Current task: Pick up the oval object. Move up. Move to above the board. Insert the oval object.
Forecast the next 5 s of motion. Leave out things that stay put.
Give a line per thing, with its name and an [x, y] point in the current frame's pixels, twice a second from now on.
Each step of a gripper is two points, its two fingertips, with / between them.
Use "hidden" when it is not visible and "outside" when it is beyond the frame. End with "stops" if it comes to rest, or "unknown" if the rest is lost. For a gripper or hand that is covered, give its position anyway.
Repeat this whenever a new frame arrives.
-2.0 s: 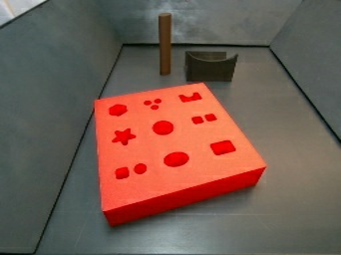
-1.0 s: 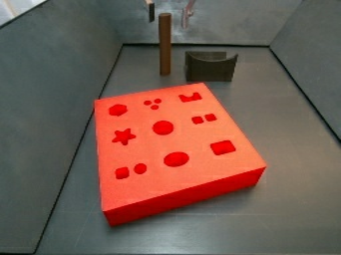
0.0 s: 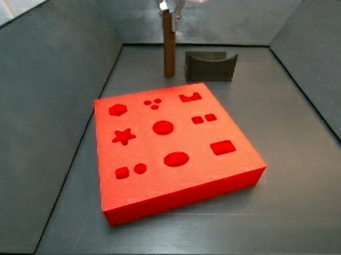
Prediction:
brown oval peg: [169, 44] [171, 45] [172, 38] [173, 26] [172, 17] [172, 7] [170, 9] [166, 14] [166, 17] [164, 18] [159, 20]
gripper: [178, 31]/[166, 28] [180, 30]/[168, 27] [181, 30]/[169, 27] [182, 7]/[169, 5] outside outside outside outside outside outside outside

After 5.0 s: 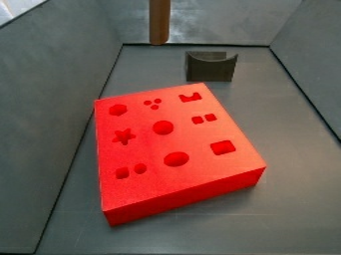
brown oval peg: [159, 20] [174, 35] [175, 75] [169, 102] [169, 109] [176, 112] [181, 110] [181, 111] [177, 114] [179, 120] [182, 128]
gripper: outside outside [197, 60]/[169, 49] [188, 95]/[162, 80] [186, 100]/[163, 85] [198, 102]/[173, 87] [201, 101]/[178, 85] [200, 101]/[180, 84] [191, 107]/[173, 89] [192, 117]/[177, 98] [196, 133]/[183, 115]

